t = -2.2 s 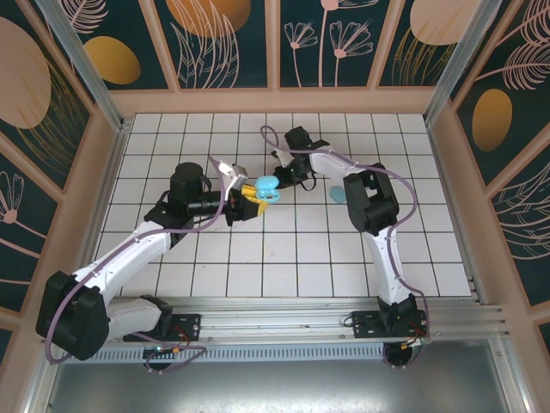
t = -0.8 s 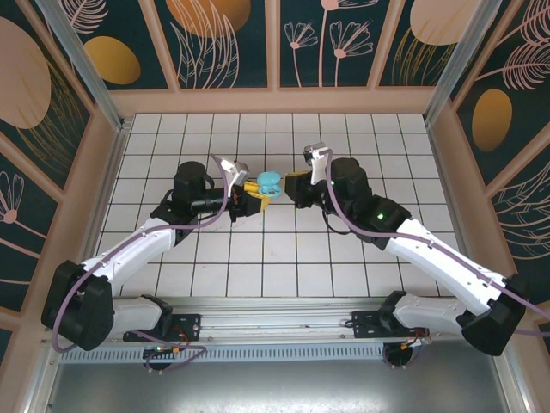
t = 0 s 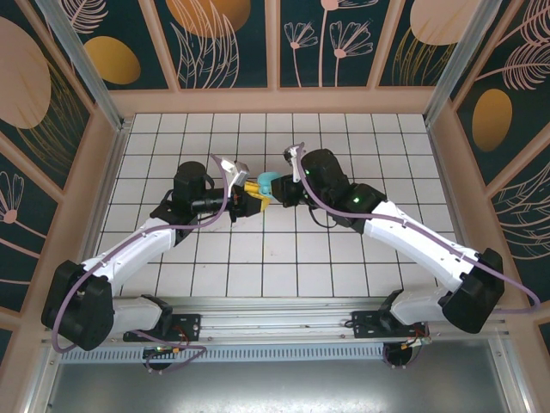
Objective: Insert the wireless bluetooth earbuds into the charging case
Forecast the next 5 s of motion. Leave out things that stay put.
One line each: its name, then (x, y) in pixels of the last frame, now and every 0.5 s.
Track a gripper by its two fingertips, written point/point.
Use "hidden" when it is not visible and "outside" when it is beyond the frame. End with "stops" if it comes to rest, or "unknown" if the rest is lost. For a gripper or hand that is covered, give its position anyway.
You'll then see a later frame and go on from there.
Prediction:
robot's left gripper: (266, 192)/(268, 198) (266, 193)/(268, 198) (266, 193)/(268, 199) (266, 193)/(268, 199) (265, 192)/(268, 198) (263, 190)/(265, 196) (259, 194)/(262, 201) (257, 197)/(260, 204) stops
robot's right gripper: (273, 184)/(278, 183) (274, 188)/(279, 186) (270, 189)/(278, 187) (270, 189)/(280, 186) (286, 168)/(296, 166) (295, 164)/(303, 166) (235, 180)/(242, 181) (212, 180)/(217, 179) (209, 196)/(215, 190) (214, 197)/(219, 191) (230, 197)/(233, 194)

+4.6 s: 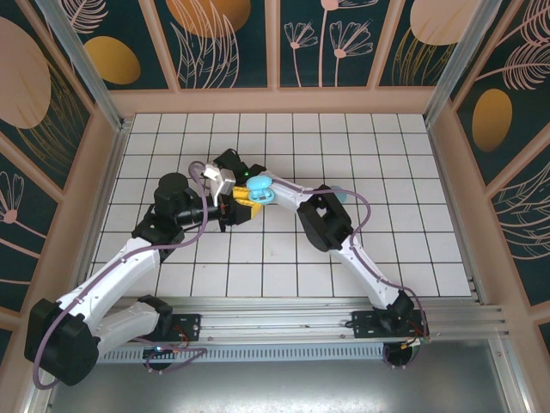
robot's right gripper: (215, 196)/(219, 191) (245, 198)/(248, 195) (294, 218)/(297, 215) (301, 224)/(311, 217) (313, 207)/(323, 206) (305, 217)/(313, 217) (300, 222)/(300, 222) (300, 228)/(300, 228) (304, 219)/(304, 219) (300, 208)/(300, 208) (300, 201)/(305, 203)

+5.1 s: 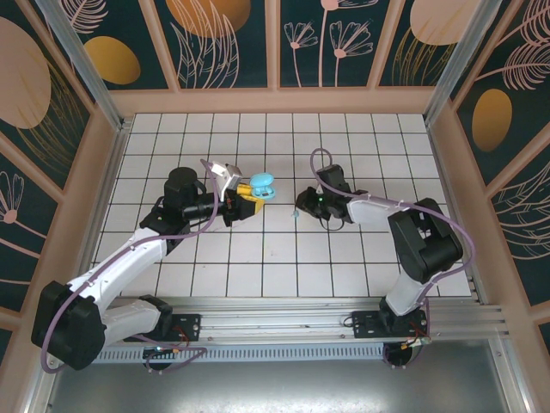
light blue earbud: (268, 192) (268, 191) (266, 190) (266, 190) (267, 187) (268, 181) hidden hidden hidden hidden (270, 184)
light blue earbud: (296, 213) (296, 213) hidden hidden hidden hidden hidden hidden hidden hidden (260, 185)
robot's left gripper: (258, 194)/(262, 200) (258, 193)/(261, 199) (256, 192)/(260, 198) (256, 192)/(259, 198) (257, 189)/(261, 195) stops
robot's right gripper: (298, 203)/(303, 206) (296, 212)/(301, 215) (294, 212)/(299, 214) (301, 208)/(303, 208) (313, 184)/(314, 184) (278, 180)/(279, 180) (265, 180)/(266, 180) (263, 182)/(264, 182) (259, 181)/(263, 181) (256, 183)/(264, 182) (273, 156)/(281, 156)

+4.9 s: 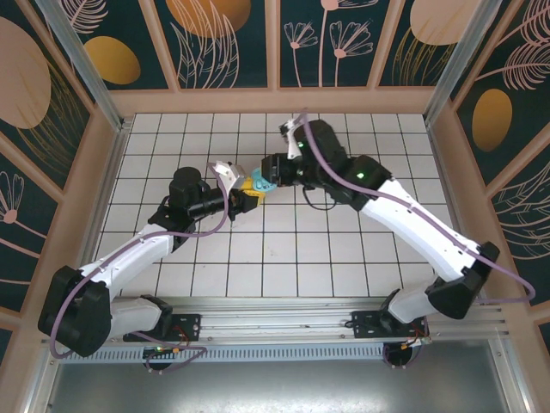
robot's left gripper: (259, 185)/(263, 192) (259, 187)/(263, 193) (259, 188)/(263, 194) (261, 185)/(265, 192) (263, 183)/(266, 190) (259, 178)/(266, 193) (237, 174)/(256, 193) (225, 183)/(248, 198) (223, 185)/(246, 199) (191, 176)/(222, 182) (155, 198)/(187, 195)
robot's right gripper: (264, 167)/(273, 166) (269, 159)/(278, 159) (284, 185)/(294, 184) (281, 179)/(293, 183) (266, 179)/(273, 184) (269, 174)/(272, 177) (274, 164)/(277, 168) (261, 180)/(265, 184) (266, 177)/(275, 182) (302, 158)/(329, 161) (358, 191)/(388, 197)

